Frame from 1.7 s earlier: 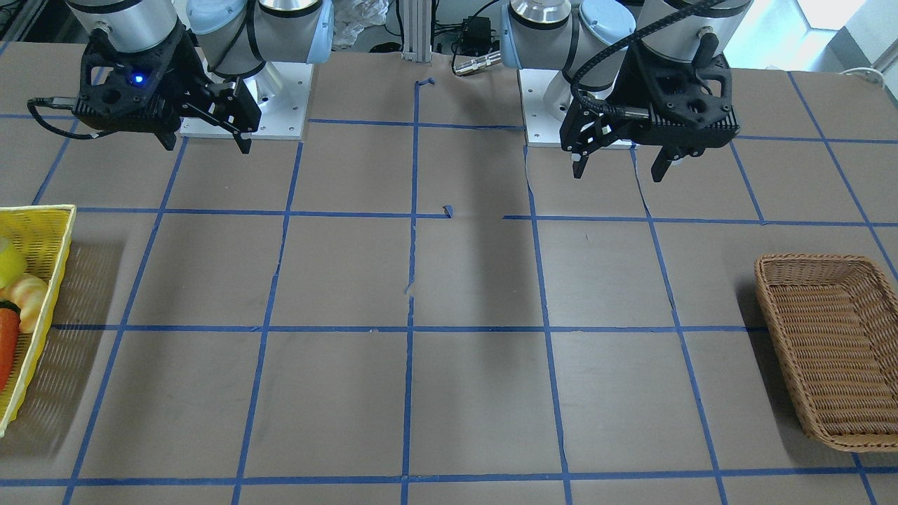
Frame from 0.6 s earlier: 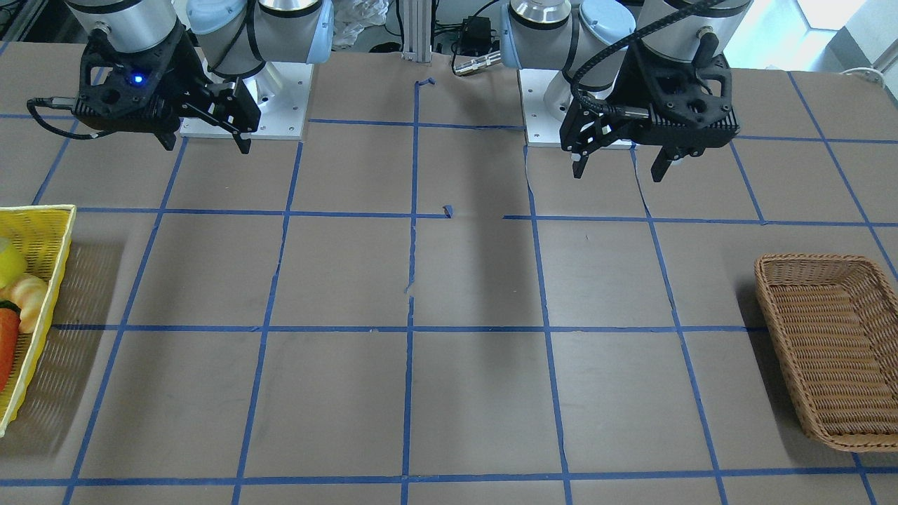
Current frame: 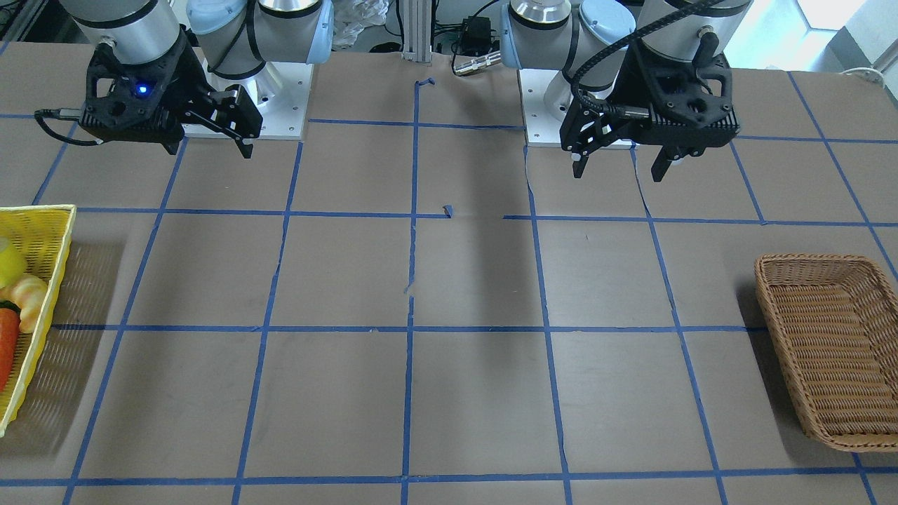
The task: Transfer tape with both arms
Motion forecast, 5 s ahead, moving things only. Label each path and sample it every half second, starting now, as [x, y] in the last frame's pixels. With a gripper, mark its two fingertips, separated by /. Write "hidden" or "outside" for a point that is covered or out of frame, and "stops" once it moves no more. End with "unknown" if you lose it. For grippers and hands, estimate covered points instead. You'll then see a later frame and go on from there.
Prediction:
robot's right gripper: [247, 153]/[179, 149] [247, 154]/[180, 150] [246, 155]/[178, 151] [215, 169]/[145, 165] [58, 202]/outside outside [11, 260]/outside [14, 267]/outside outside outside [165, 292]/[152, 288]

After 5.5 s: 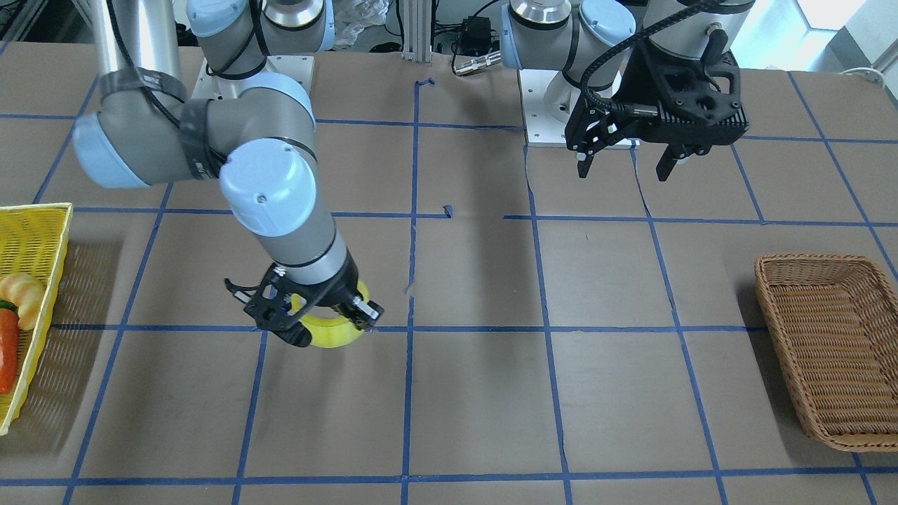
yellow tape roll: [333, 317] [369, 316] [405, 314] [412, 315] [411, 317] [411, 317] [411, 317] [411, 317] [411, 317] [407, 315] [439, 329]
robot's left gripper: [656, 177]/[584, 174] [656, 177]/[585, 175] [657, 178]/[585, 176] [657, 178]/[585, 176] [653, 184]/[582, 181] [616, 217]/[547, 212] [517, 294]/[456, 288] [472, 322]/[418, 319] [461, 320]/[411, 318] [448, 318]/[416, 315] [455, 330]/[443, 329]
robot's right gripper: [354, 321]/[344, 314] [431, 326]/[422, 318] [436, 327]/[428, 319] [436, 327]/[417, 309] [370, 313]/[332, 284] [257, 250]/[195, 237] [233, 199]/[165, 191] [234, 193]/[166, 185] [238, 187]/[169, 180] [237, 184]/[167, 175] [239, 177]/[170, 167]

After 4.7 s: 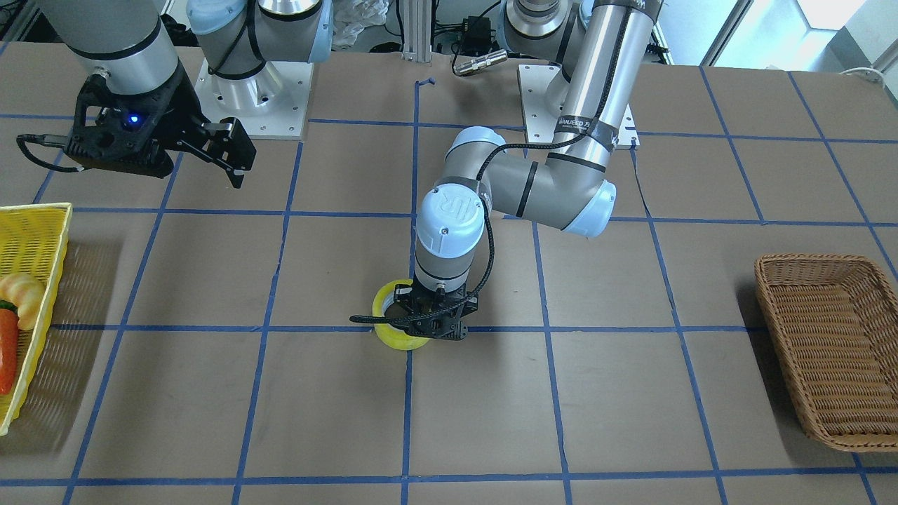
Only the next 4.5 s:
yellow tape roll: [406, 314] [459, 338] [633, 353] [728, 353] [798, 348] [845, 346] [840, 351] [836, 356] stops
robot's left gripper: [441, 320]/[424, 318] [488, 340]/[475, 340] [665, 359]/[651, 358] [845, 347]/[830, 344] [897, 345]/[884, 341] [877, 362]/[863, 358] [896, 379]/[858, 369] [868, 358]/[799, 342] [716, 287]/[642, 278] [672, 193]/[600, 190]

